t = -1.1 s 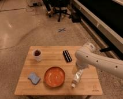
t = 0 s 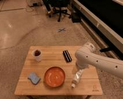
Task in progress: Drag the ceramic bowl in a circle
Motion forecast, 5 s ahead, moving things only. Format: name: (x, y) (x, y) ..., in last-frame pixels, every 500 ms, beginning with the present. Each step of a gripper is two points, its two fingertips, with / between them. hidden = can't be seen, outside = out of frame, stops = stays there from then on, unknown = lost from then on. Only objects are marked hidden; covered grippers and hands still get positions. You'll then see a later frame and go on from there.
orange ceramic bowl: (55, 77) (55, 77) (55, 77) (55, 77) (55, 77) (55, 77) (54, 78) (53, 77) (51, 71) (59, 66) (67, 71)
robot's right gripper: (85, 67)/(73, 73) (85, 67)/(73, 73) (85, 67)/(72, 73) (76, 70)/(64, 76) (70, 72)/(58, 78) (67, 75)/(59, 79) (65, 75)/(63, 76) (60, 72)/(59, 73) (57, 67)/(56, 67) (67, 62)/(66, 63) (76, 68)/(74, 68)

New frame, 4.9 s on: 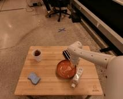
orange ceramic bowl: (66, 69) (68, 80) (61, 85) (51, 81) (49, 73) (55, 67) (62, 68) (65, 75) (63, 80) (59, 81) (58, 81)
clear plastic bottle: (77, 77) (83, 81) stops
robot's right gripper: (74, 66)/(73, 67) (77, 75)/(76, 75) (69, 80)/(68, 80) (57, 74)/(56, 75) (56, 67)/(55, 67) (63, 61)/(61, 61) (70, 63)/(69, 64) (76, 70)/(74, 70) (71, 74)/(70, 75) (66, 73)/(64, 74) (66, 73)/(64, 74)

